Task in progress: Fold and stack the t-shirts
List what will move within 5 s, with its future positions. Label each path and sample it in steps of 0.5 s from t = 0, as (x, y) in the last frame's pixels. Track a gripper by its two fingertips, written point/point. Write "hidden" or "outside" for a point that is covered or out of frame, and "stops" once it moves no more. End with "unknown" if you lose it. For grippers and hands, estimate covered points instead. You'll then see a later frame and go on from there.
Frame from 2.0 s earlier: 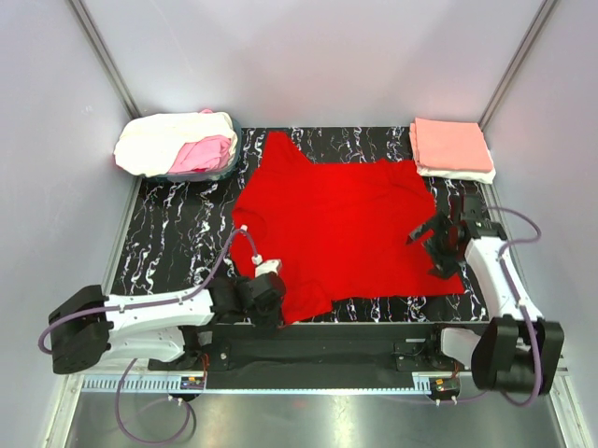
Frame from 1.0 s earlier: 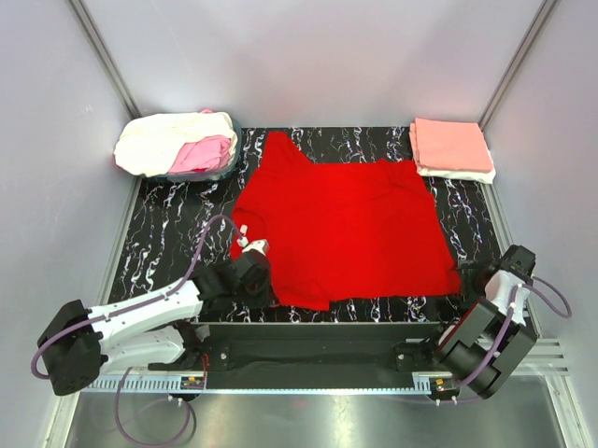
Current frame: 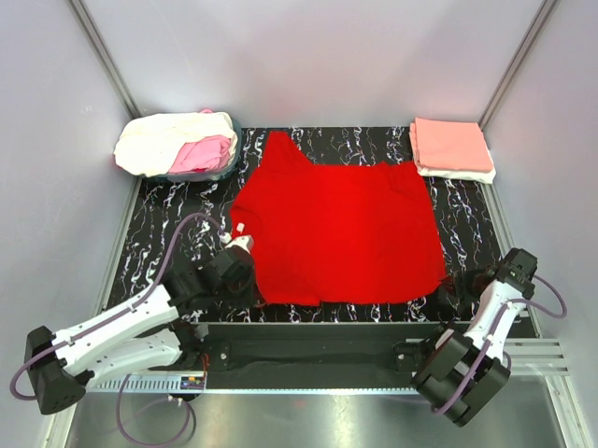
red t-shirt: (336, 229) (336, 217) (335, 211) (334, 209) (333, 208) (333, 208) (333, 208) (333, 208) (332, 213) (331, 229) (330, 236)
robot's left gripper: (262, 300)/(262, 300) (255, 269)/(255, 269) (249, 252)/(249, 252) (249, 235)/(249, 235) (242, 228)/(253, 228) (215, 222)/(247, 216) (229, 278)/(255, 267) (241, 268)/(251, 263) (236, 260)/(237, 259) (218, 278)/(236, 269) (225, 194)/(254, 189)
robot's right gripper: (441, 281)/(441, 281) (441, 255)/(441, 255) (432, 242)/(432, 242) (434, 231)/(434, 231) (427, 213)/(433, 232) (438, 195)/(450, 223) (423, 239)/(437, 266) (431, 249)/(433, 254) (440, 257)/(440, 257) (434, 254)/(446, 280) (432, 226)/(444, 254)

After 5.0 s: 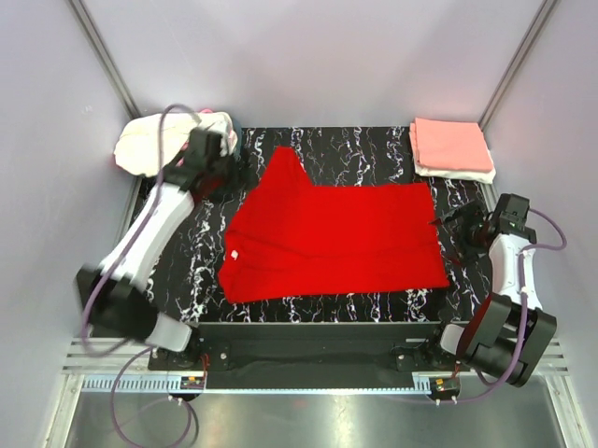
robot's left gripper: (229, 187)/(257, 182) (263, 159)/(285, 158) (269, 160)/(286, 155) (279, 162)/(283, 160) (282, 166)/(282, 166) (271, 159)/(271, 159) (268, 172)/(268, 172) (268, 175)/(268, 175) (268, 175)/(268, 175) (266, 173)/(266, 173) (260, 175)/(260, 175)
robot's right gripper: (431, 224)/(443, 252) (401, 236)/(411, 257) (394, 252)/(403, 271) (394, 248)/(402, 267) (397, 244)/(406, 265) (433, 167)/(450, 186) (433, 182)/(447, 195) (418, 182)/(430, 191) (425, 187)/(425, 187) (427, 176)/(427, 176) (429, 184)/(429, 184)

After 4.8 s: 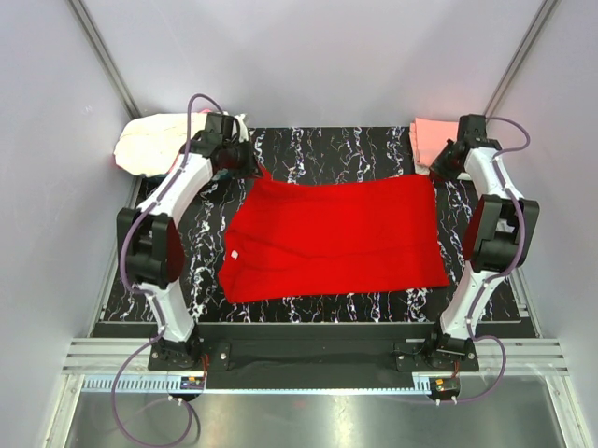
red t-shirt: (332, 236) (333, 244) (333, 254) (333, 257) (333, 257) (333, 257) (333, 257) (333, 256) (325, 251) (312, 248) (306, 248)
robot's left gripper: (262, 175)/(262, 175) (254, 195)/(254, 195) (246, 213)/(246, 213) (239, 229)/(239, 229) (216, 253)/(240, 249) (236, 265)/(255, 259) (240, 266)/(258, 261) (240, 272)/(259, 266) (257, 234)/(274, 230) (294, 178)/(318, 174) (251, 113)/(281, 108)
robot's right gripper: (430, 178)/(430, 178) (436, 193)/(436, 193) (443, 214)/(443, 214) (442, 227)/(442, 227) (449, 224)/(466, 242) (410, 218)/(416, 222) (418, 243)/(423, 246) (415, 243)/(419, 246) (386, 247)/(390, 249) (311, 274)/(329, 277) (320, 219)/(338, 222)

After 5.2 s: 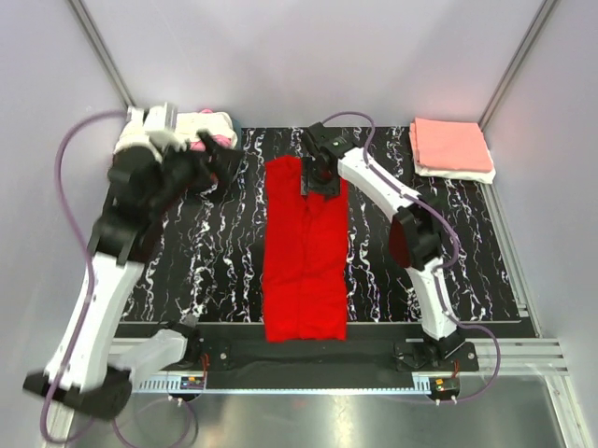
red t-shirt: (306, 248) (307, 240) (309, 227) (313, 210) (313, 210) (313, 210) (313, 210) (313, 211) (312, 214) (312, 206) (312, 199)
robot's left gripper: (212, 151)/(244, 149) (193, 227)/(226, 226) (199, 236)/(231, 235) (208, 237)/(239, 235) (247, 272)/(269, 264) (259, 287)/(279, 277) (268, 286)/(286, 278) (279, 288)/(282, 287) (278, 291)/(278, 291) (275, 283)/(275, 283) (272, 241)/(272, 241)
robot's right gripper: (307, 200)/(325, 201) (305, 208)/(322, 207) (305, 174)/(323, 177) (299, 164)/(324, 168) (338, 210)/(363, 216) (349, 278)/(366, 286) (351, 279)/(357, 282) (353, 281)/(353, 281) (356, 285)/(356, 285) (359, 284)/(359, 284) (354, 225)/(354, 225)

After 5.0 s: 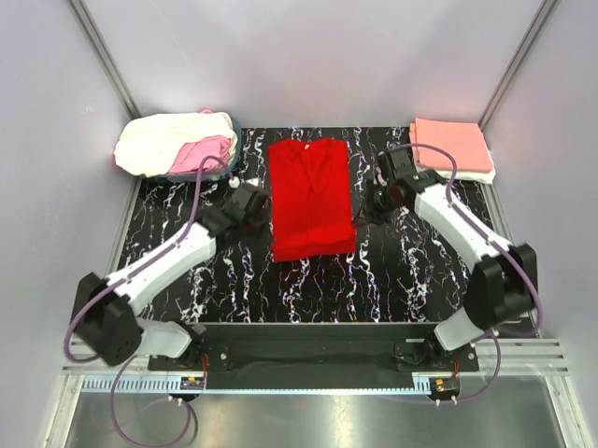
robot's left gripper: (272, 241)/(272, 241) (277, 202)/(277, 202) (275, 199)/(275, 199) (253, 174)/(279, 166) (277, 186)/(287, 184) (284, 200)/(297, 200) (267, 183)/(285, 182) (285, 240)/(298, 238) (283, 247)/(293, 246) (290, 242)/(299, 241) (286, 257)/(294, 257)
robot's right gripper: (354, 225)/(354, 225) (353, 202)/(353, 202) (350, 195)/(350, 195) (348, 164)/(367, 178) (340, 197)/(341, 197) (336, 205)/(336, 205) (356, 189)/(360, 191) (339, 222)/(340, 222) (345, 235)/(345, 235) (351, 242)/(352, 243) (351, 229)/(353, 230)

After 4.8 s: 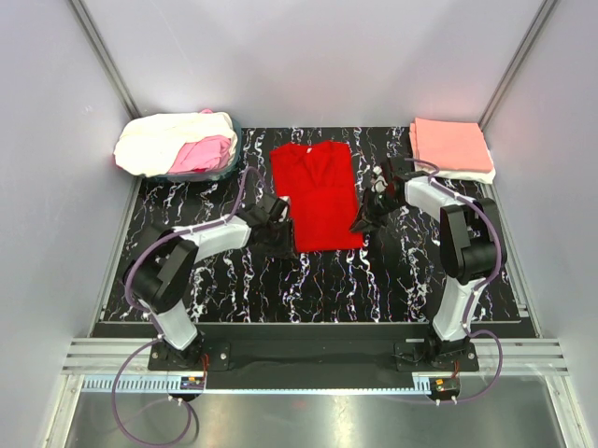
red t-shirt: (317, 197) (317, 197) (317, 197) (317, 197) (316, 201) (315, 203) (315, 203) (315, 203) (315, 203) (317, 211) (316, 223)
robot's left gripper: (288, 256)/(297, 255) (291, 243)/(298, 243) (289, 251)/(292, 251) (289, 252)/(292, 252) (272, 254)/(294, 254) (253, 253)/(273, 250) (264, 257)/(277, 253) (269, 255)/(279, 252) (275, 256)/(278, 255) (277, 260)/(277, 260) (269, 271)/(269, 271)
robot's right gripper: (351, 231)/(352, 231) (351, 230)/(353, 231) (354, 232)/(356, 233) (362, 243)/(363, 244) (361, 243)/(381, 253) (359, 247)/(377, 257) (350, 251)/(362, 259) (349, 250)/(354, 253) (351, 252)/(351, 252) (352, 258)/(352, 258) (357, 270)/(357, 270)

